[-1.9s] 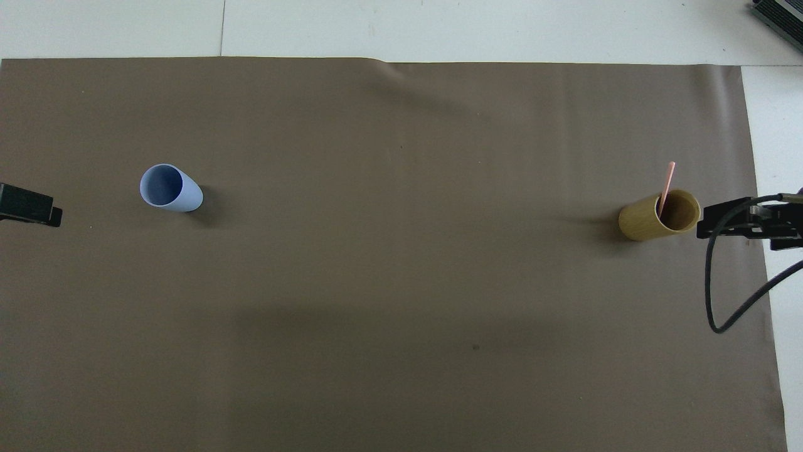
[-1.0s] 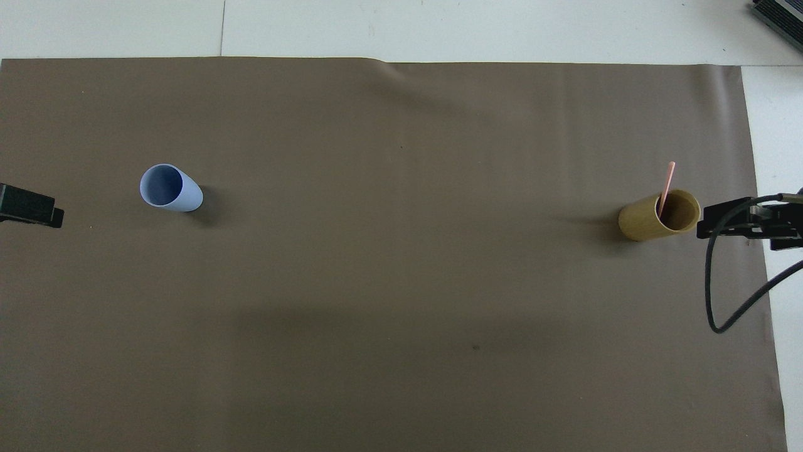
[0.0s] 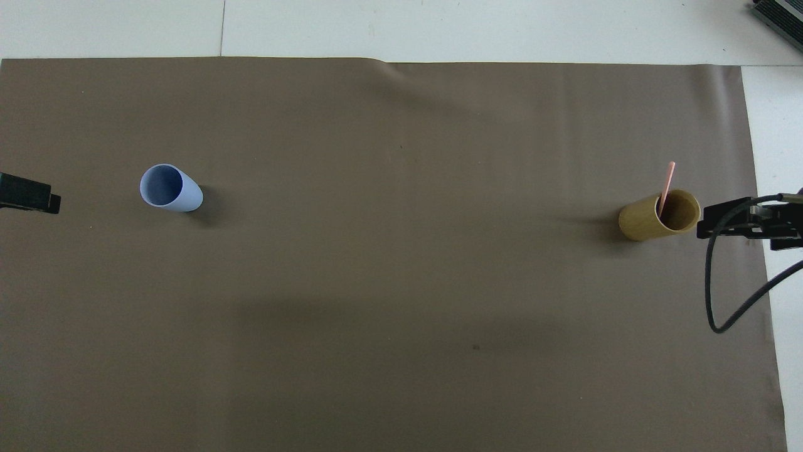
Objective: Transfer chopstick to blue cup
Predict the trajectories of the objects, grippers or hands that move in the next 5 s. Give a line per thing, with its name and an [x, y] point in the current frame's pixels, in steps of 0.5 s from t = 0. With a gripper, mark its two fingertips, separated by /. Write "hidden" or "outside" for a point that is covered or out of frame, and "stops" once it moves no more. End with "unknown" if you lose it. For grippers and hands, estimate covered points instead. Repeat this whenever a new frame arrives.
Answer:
blue cup: [171, 188] [171, 188] [171, 188] [171, 188] [171, 188] [171, 188] [171, 188] [172, 194] [267, 216] [338, 242] [376, 262]
robot's left gripper: [53, 201]/outside [87, 191]/[21, 186] [128, 185]/[72, 181] [153, 179]/[103, 176] [159, 177]/[110, 175] [160, 180]/[114, 178] [156, 193]/[142, 193] [149, 194]/[147, 194] [255, 217]/[252, 217] [352, 258]/[350, 258] [373, 268]/[371, 268]

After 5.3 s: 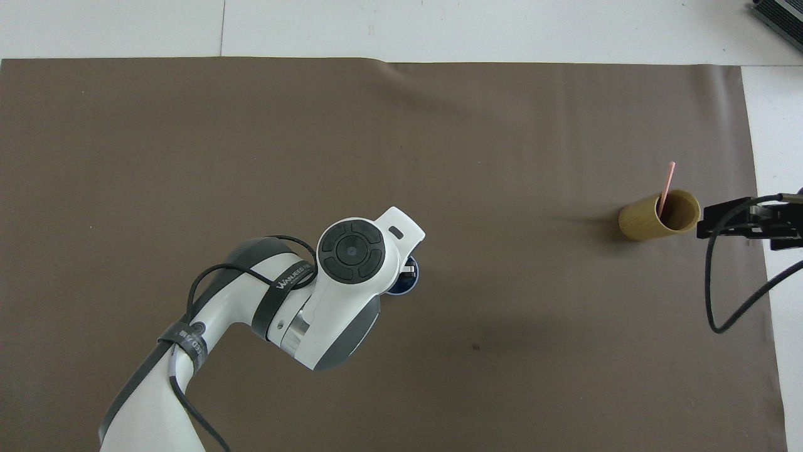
robot's left gripper: [380, 274]/[371, 274] [374, 245]/[325, 248] [240, 206]/[185, 205] [104, 185]/[39, 181] [63, 187]/outside [70, 197]/[0, 193] stops
robot's right gripper: [770, 241]/[703, 230] [778, 229]/[712, 216] [764, 183]/[705, 201] [710, 146]/[665, 174] [703, 137]/[664, 168] [677, 133]/[641, 164] [674, 142]/[645, 169] [659, 156]/[653, 162] [667, 148]/[664, 150] [676, 140]/[673, 142] [662, 131]/[659, 134]

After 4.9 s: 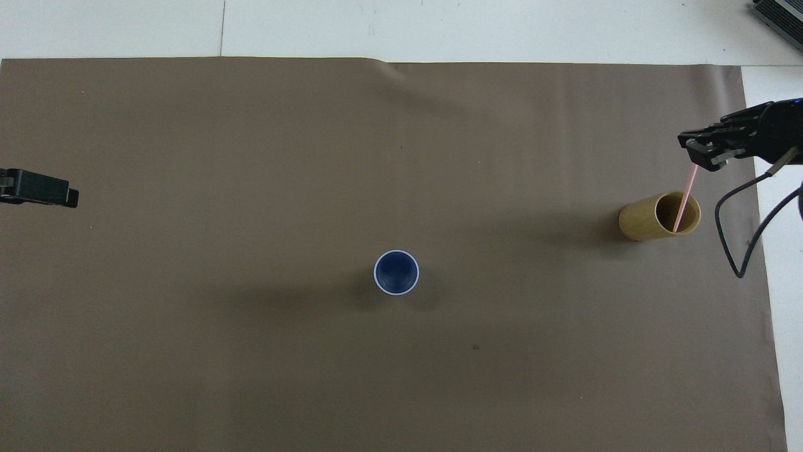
pink chopstick: [686, 195] [643, 196] [504, 197] [428, 214] [396, 239] [399, 246] stops
robot's left gripper: [67, 197]/outside [67, 197]/outside [69, 197]/outside [68, 197]/outside [68, 197]/outside [68, 197]/outside [68, 197]/outside [68, 197]/outside [68, 214]/outside [60, 232]/outside [61, 232]/outside
robot's right gripper: [669, 134]/[666, 136] [596, 130]/[593, 133] [468, 127]/[463, 129] [395, 162]/[391, 163] [395, 171]/[391, 172] [385, 194]/[381, 195] [409, 198]/[369, 209] [486, 159]/[430, 165] [612, 166]/[549, 165] [710, 195]/[639, 186] [784, 210]/[714, 199]

